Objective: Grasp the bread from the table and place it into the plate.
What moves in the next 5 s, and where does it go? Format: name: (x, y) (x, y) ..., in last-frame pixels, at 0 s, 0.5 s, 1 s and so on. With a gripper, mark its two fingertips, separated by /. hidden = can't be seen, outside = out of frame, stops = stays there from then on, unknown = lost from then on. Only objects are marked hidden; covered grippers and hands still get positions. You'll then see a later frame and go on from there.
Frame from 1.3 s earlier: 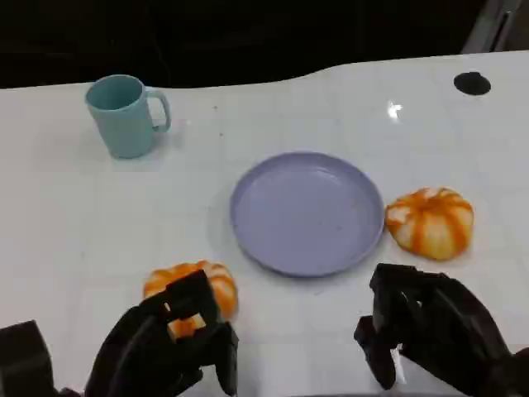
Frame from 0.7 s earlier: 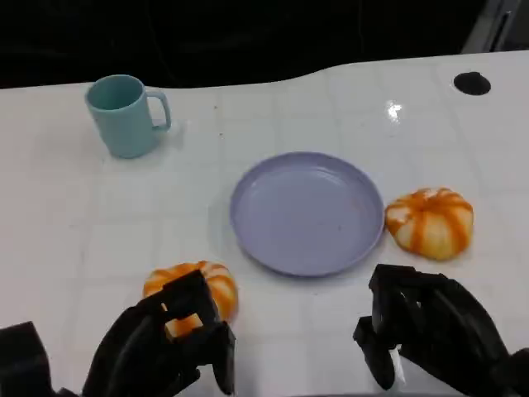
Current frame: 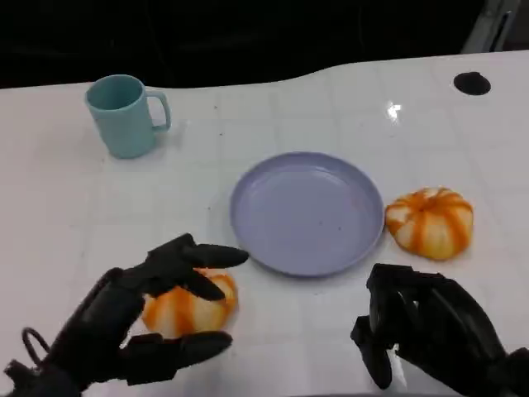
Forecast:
orange striped bread roll: (190, 301) (190, 301) (190, 301) (190, 300) (188, 297) (190, 277) (211, 232) (255, 201) (282, 196) (285, 221) (286, 230)
left gripper: (231, 339)/(248, 256) (214, 343)/(239, 249) (198, 346)/(230, 249) (189, 344)/(222, 265) (194, 337)/(212, 275) (194, 314)/(209, 260) (209, 269)/(228, 213) (251, 239)/(273, 184) (279, 232)/(300, 181) (282, 245)/(316, 168) (283, 260)/(312, 169)
right gripper: (384, 386)/(377, 332) (383, 389)/(375, 334) (382, 391)/(374, 336) (384, 392)/(374, 337) (384, 393)/(375, 337) (384, 393)/(375, 337) (384, 394)/(376, 338) (385, 395)/(377, 341) stops

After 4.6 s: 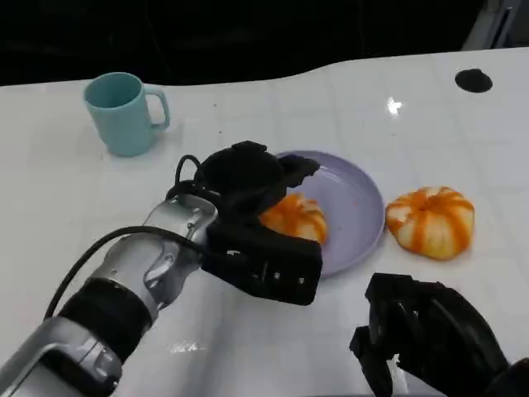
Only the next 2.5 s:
left gripper: (281, 248)/(319, 165) (284, 263)/(310, 170) (277, 277)/(295, 221) (261, 309)/(271, 273) (245, 353)/(245, 305) (231, 388)/(224, 331)

